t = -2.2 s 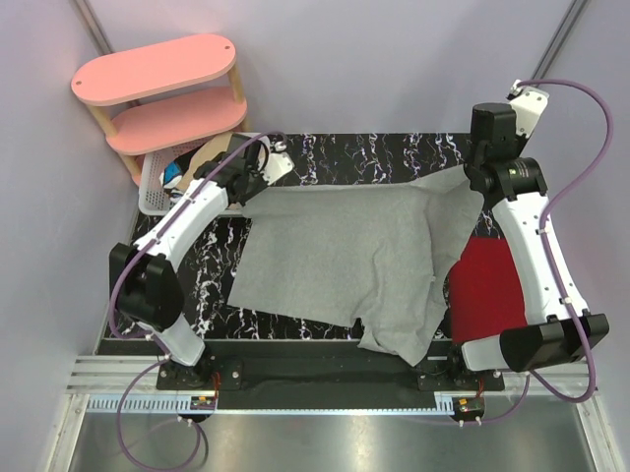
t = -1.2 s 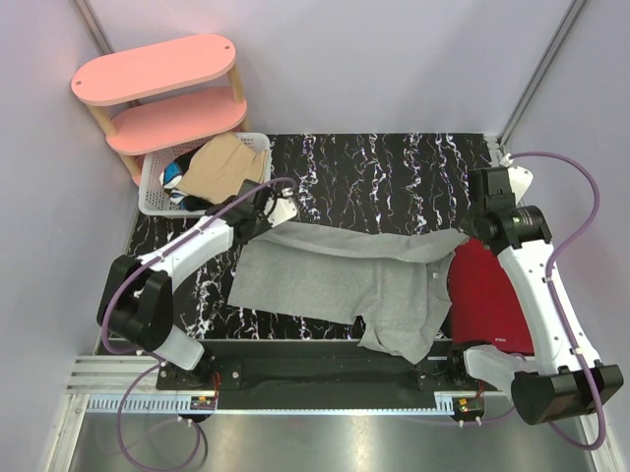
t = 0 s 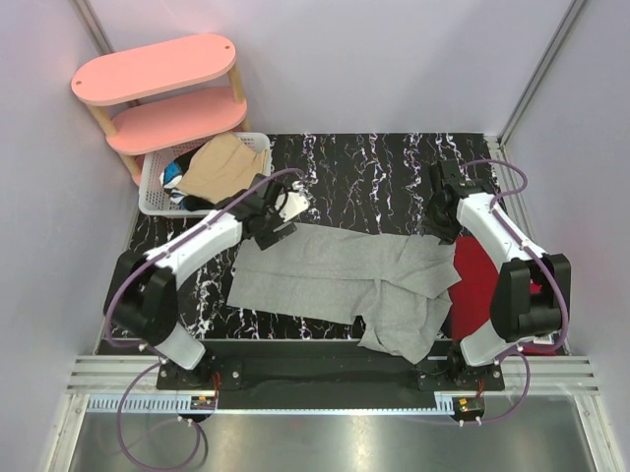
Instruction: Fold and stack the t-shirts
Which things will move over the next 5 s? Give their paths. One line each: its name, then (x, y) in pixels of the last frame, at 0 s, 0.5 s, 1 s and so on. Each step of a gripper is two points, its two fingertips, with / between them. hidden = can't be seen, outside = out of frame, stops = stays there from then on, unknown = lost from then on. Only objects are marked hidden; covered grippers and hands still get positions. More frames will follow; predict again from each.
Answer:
grey t-shirt: (351, 281) (351, 281) (335, 283) (331, 284) (325, 286) (318, 287) (318, 287) (318, 288) (315, 291) stops
robot's left gripper: (252, 213)/(267, 238) (259, 229)/(271, 251) (237, 247)/(246, 259) (214, 263)/(224, 275) (189, 268)/(200, 278) (186, 253)/(198, 263) (220, 243)/(230, 252) (214, 250)/(221, 257) (209, 254)/(216, 261) (201, 264)/(208, 271) (200, 264)/(208, 271)
robot's right gripper: (424, 234)/(440, 242) (424, 239)/(439, 247) (421, 240)/(435, 248) (405, 250)/(418, 256) (402, 251)/(415, 257) (392, 240)/(405, 246) (390, 225)/(404, 233) (388, 249)/(401, 255) (399, 250)/(417, 258) (406, 267)/(425, 274) (403, 273)/(417, 280)

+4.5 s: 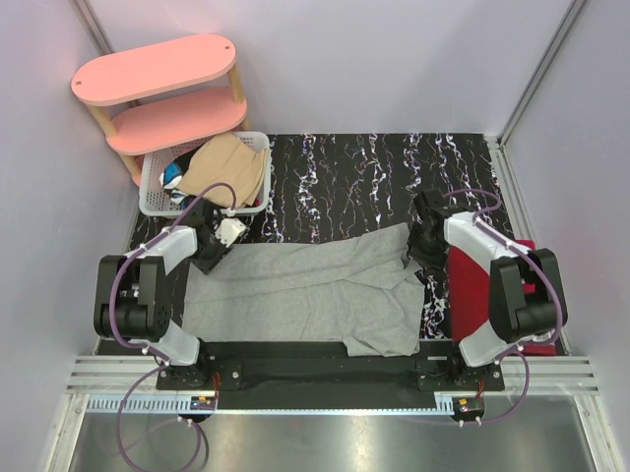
grey t-shirt: (313, 293) (313, 293) (313, 293) (313, 296) (313, 297) (313, 297) (313, 297) (314, 296) (323, 291) stops
robot's left gripper: (200, 264)/(208, 271) (200, 264)/(208, 271) (200, 264)/(207, 271) (198, 264)/(206, 271) (195, 265)/(203, 271) (199, 253)/(207, 260) (201, 253)/(209, 259) (200, 251)/(207, 257) (201, 250)/(208, 255) (214, 215)/(222, 221) (222, 276)/(228, 283)
robot's right gripper: (406, 267)/(425, 274) (403, 273)/(418, 281) (415, 289)/(415, 289) (426, 295)/(426, 295) (430, 271)/(430, 271) (407, 250)/(407, 250) (403, 260)/(403, 260) (406, 264)/(406, 264) (415, 250)/(415, 250) (414, 234)/(414, 234) (414, 231)/(414, 231)

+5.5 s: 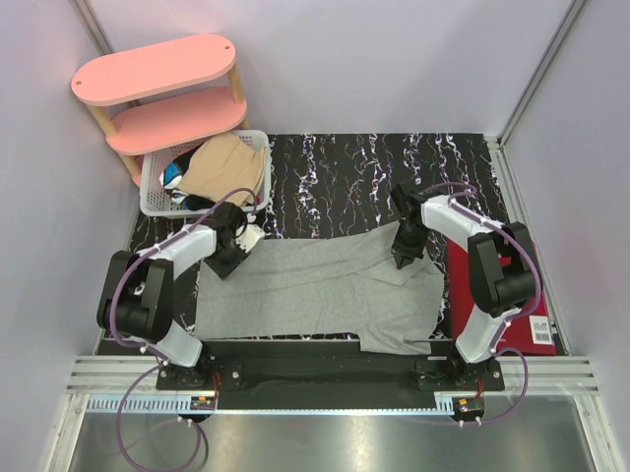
grey t-shirt: (327, 288) (329, 278) (332, 268) stops
robot's left gripper: (219, 272)/(224, 277) (217, 262)/(222, 267) (223, 248)/(228, 253) (219, 236)/(230, 245) (204, 273)/(217, 288) (205, 281)/(217, 296) (209, 278)/(220, 292) (202, 276)/(214, 289) stops
robot's right gripper: (400, 267)/(400, 267) (398, 269)/(398, 269) (400, 250)/(400, 250) (397, 231)/(409, 236) (397, 274)/(414, 281) (400, 326)/(420, 333) (383, 336)/(405, 334) (379, 345)/(397, 339) (391, 350)/(404, 347) (397, 346)/(408, 344) (399, 337)/(399, 337)

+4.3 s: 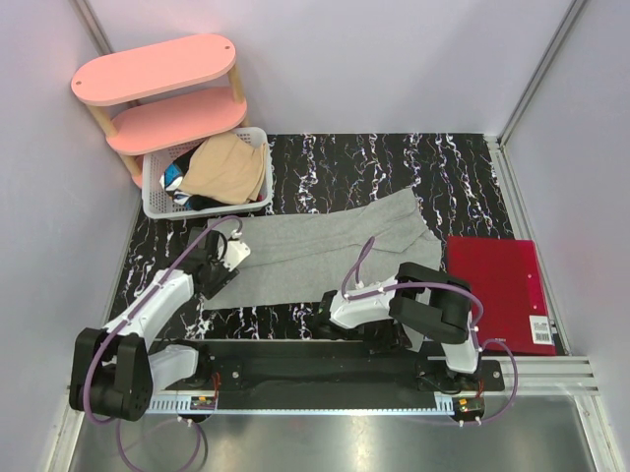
robot's left gripper: (198, 274)/(211, 288) (198, 275)/(210, 289) (195, 274)/(212, 292) (195, 273)/(211, 291) (195, 272)/(211, 290) (196, 271)/(211, 289) (196, 270)/(211, 288) (194, 269)/(210, 287) (193, 270)/(209, 288) (195, 287)/(209, 308) (203, 296)/(215, 317)
robot's right gripper: (396, 347)/(410, 343) (398, 340)/(400, 340) (381, 340)/(408, 336) (380, 330)/(409, 331) (394, 309)/(423, 325) (398, 331)/(425, 346) (402, 317)/(426, 334) (406, 312)/(414, 317) (406, 308)/(406, 308) (402, 294)/(402, 294) (402, 294)/(402, 294)

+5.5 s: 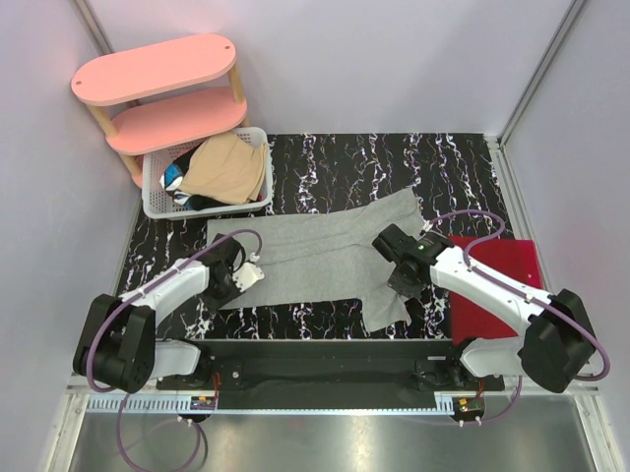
robot's left gripper: (211, 304)/(214, 309) (213, 296)/(213, 296) (207, 299)/(207, 299) (208, 291)/(208, 291) (213, 278)/(213, 278) (210, 274)/(210, 274) (213, 257)/(215, 262) (202, 238)/(210, 256) (224, 259)/(230, 275) (207, 261)/(215, 276) (206, 263)/(214, 278)
robot's right gripper: (402, 291)/(402, 291) (406, 288)/(406, 288) (417, 303)/(417, 303) (413, 294)/(413, 294) (421, 284)/(421, 284) (417, 271)/(417, 271) (417, 259)/(417, 259) (413, 254)/(413, 254) (399, 239)/(411, 244) (412, 216)/(425, 222) (406, 275)/(420, 283)

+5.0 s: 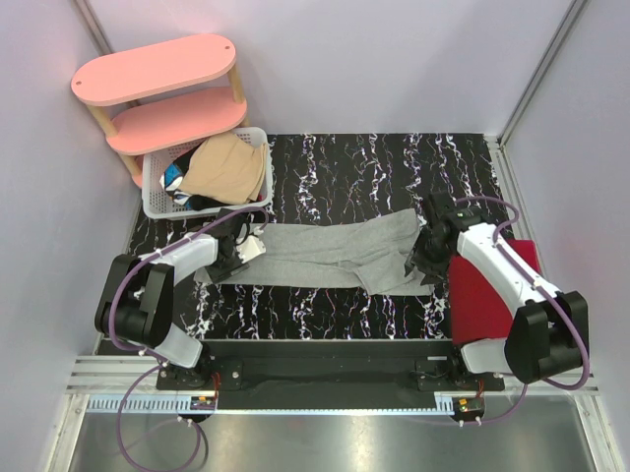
robot's left gripper: (206, 263)/(214, 278) (206, 263)/(214, 278) (206, 263)/(214, 278) (206, 264)/(213, 279) (204, 266)/(211, 280) (203, 267)/(210, 281) (203, 263)/(211, 276) (215, 245)/(224, 257) (208, 261)/(216, 272) (216, 286)/(223, 298) (231, 262)/(241, 276)
robot's right gripper: (406, 274)/(421, 282) (407, 277)/(418, 282) (409, 271)/(412, 272) (406, 257)/(406, 257) (399, 227)/(399, 227) (404, 192)/(417, 201) (394, 233)/(409, 241) (393, 265)/(408, 273) (397, 266)/(410, 272) (410, 245)/(422, 251) (415, 198)/(427, 204)

